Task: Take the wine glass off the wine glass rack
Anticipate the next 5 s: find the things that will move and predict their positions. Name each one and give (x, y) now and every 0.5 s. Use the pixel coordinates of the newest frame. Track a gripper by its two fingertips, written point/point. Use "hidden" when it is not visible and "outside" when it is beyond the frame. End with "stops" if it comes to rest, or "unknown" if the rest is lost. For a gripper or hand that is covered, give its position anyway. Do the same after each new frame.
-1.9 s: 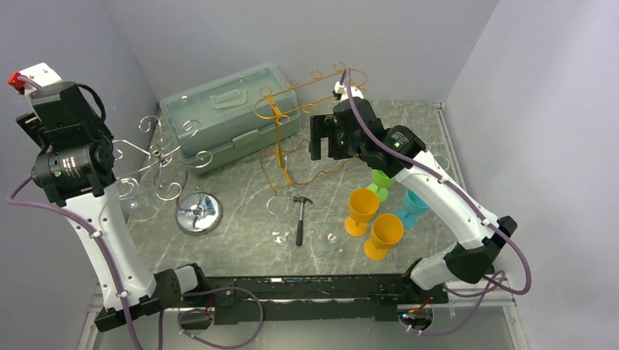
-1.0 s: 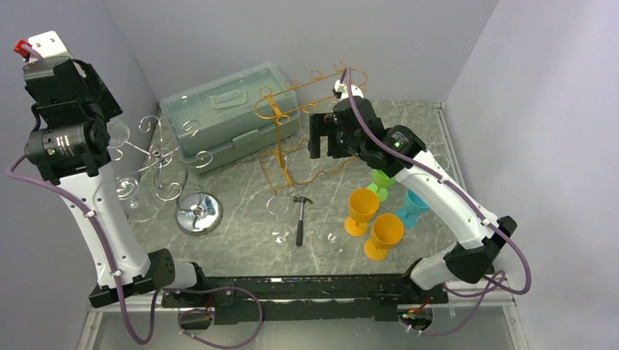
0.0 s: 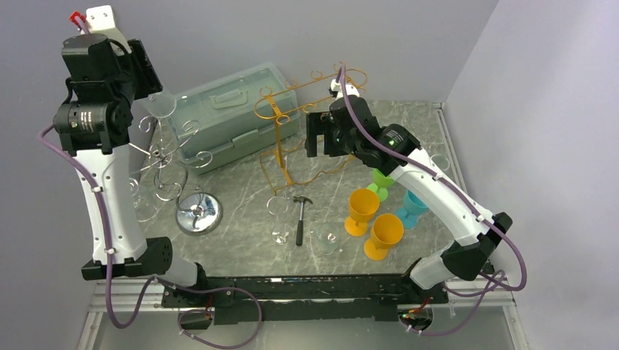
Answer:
clear wine glass: (157, 101) (189, 99) (225, 104) (243, 110) (250, 120) (259, 126) (273, 128) (295, 137) (319, 148) (331, 169) (331, 184)
robot's left gripper: (128, 78)/(152, 73) (167, 77)/(190, 74) (212, 82)/(233, 82) (225, 89)/(246, 89) (228, 100)/(248, 98) (240, 111)/(257, 106) (247, 117)/(259, 108) (248, 115)/(265, 101) (235, 124)/(258, 117) (220, 127)/(248, 125) (214, 128)/(243, 128)
robot's right gripper: (307, 145)/(338, 141) (305, 142)/(337, 138) (292, 137)/(321, 136) (278, 133)/(298, 137) (273, 129)/(283, 136) (271, 129)/(273, 136) (278, 132)/(277, 133) (295, 135)/(295, 136) (324, 149)/(326, 149) (325, 176)/(327, 176) (322, 189)/(324, 188)

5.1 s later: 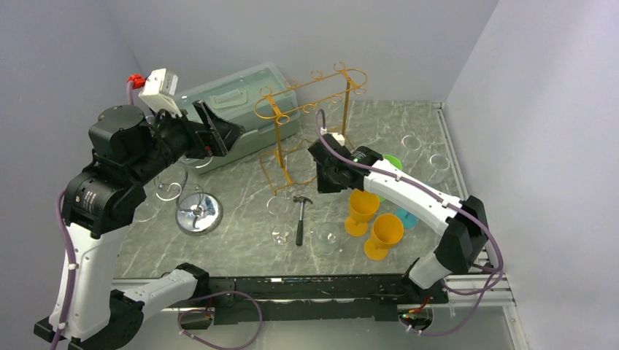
clear wine glass: (331, 188) (334, 197) (335, 202) stops
robot's left gripper: (213, 128)/(243, 128) (214, 130)/(244, 129) (215, 131)/(245, 130) (214, 131)/(244, 130) (207, 133)/(239, 130) (159, 148)/(195, 137) (102, 190)/(141, 166) (105, 198)/(142, 176) (109, 201)/(143, 181) (107, 200)/(139, 183) (112, 195)/(137, 182)
robot's right gripper: (322, 189)/(324, 189) (328, 196)/(329, 196) (328, 200)/(330, 199) (322, 195)/(328, 195) (318, 189)/(327, 188) (321, 176)/(338, 175) (312, 174)/(336, 170) (308, 175)/(330, 170) stops

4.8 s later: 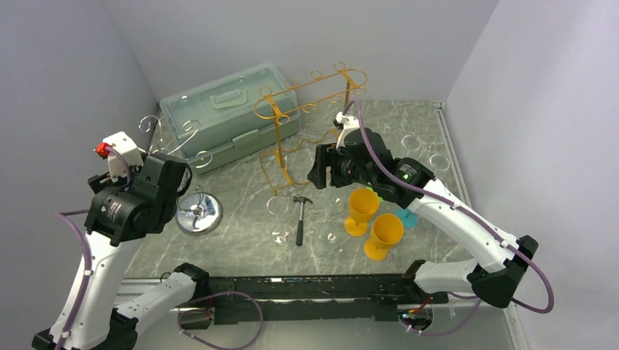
robot's left gripper: (110, 197)/(138, 182) (111, 191)/(135, 180) (100, 192)/(136, 174) (103, 195)/(142, 176) (104, 199)/(139, 179) (108, 196)/(138, 178) (113, 190)/(137, 177) (108, 187)/(131, 175) (104, 189)/(127, 177) stops

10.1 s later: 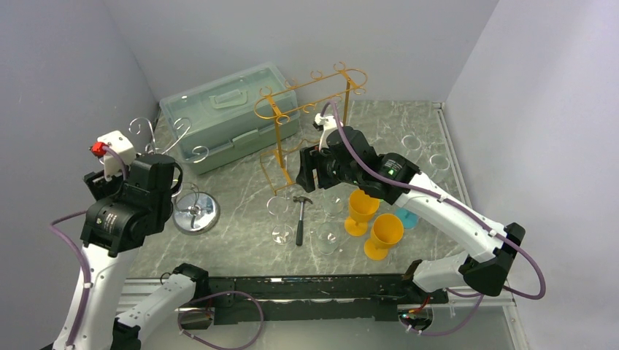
clear wine glass: hidden hidden hidden hidden hidden hidden hidden (158, 207) (159, 211) (169, 217) (186, 204)
robot's left gripper: (100, 194)/(124, 182) (99, 190)/(122, 177) (100, 187)/(123, 174) (106, 183)/(128, 171) (115, 176)/(138, 166) (122, 179)/(146, 171) (129, 179)/(154, 173) (132, 186)/(157, 180) (133, 190)/(158, 186) (142, 195)/(167, 193) (164, 196)/(187, 198)

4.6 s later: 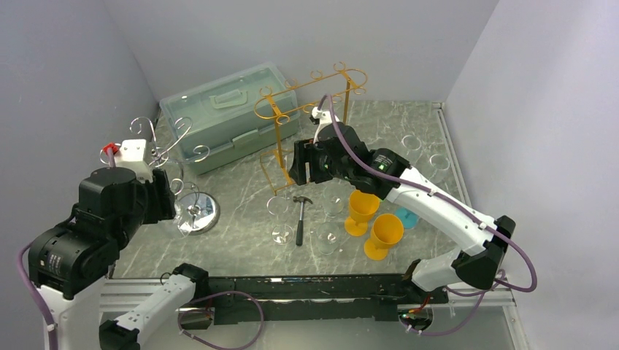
clear wine glass: (172, 219) (191, 198) (210, 178) (239, 164) (248, 152) (258, 141) (274, 140) (291, 139) hidden hidden hidden
robot's left gripper: (149, 196)/(173, 195) (171, 196)/(193, 198) (200, 168)/(220, 171) (216, 139)/(234, 136) (221, 123)/(237, 117) (229, 121)/(244, 113) (232, 122)/(243, 112) (223, 121)/(244, 109) (225, 126)/(251, 122) (231, 131)/(259, 133) (232, 141)/(260, 146)
robot's right gripper: (290, 173)/(311, 168) (288, 174)/(308, 171) (282, 172)/(300, 171) (274, 158)/(284, 163) (268, 147)/(272, 154) (264, 146)/(265, 151) (262, 140)/(262, 140) (280, 145)/(281, 146) (366, 97)/(368, 97) (412, 79)/(414, 80) (392, 92)/(393, 93)

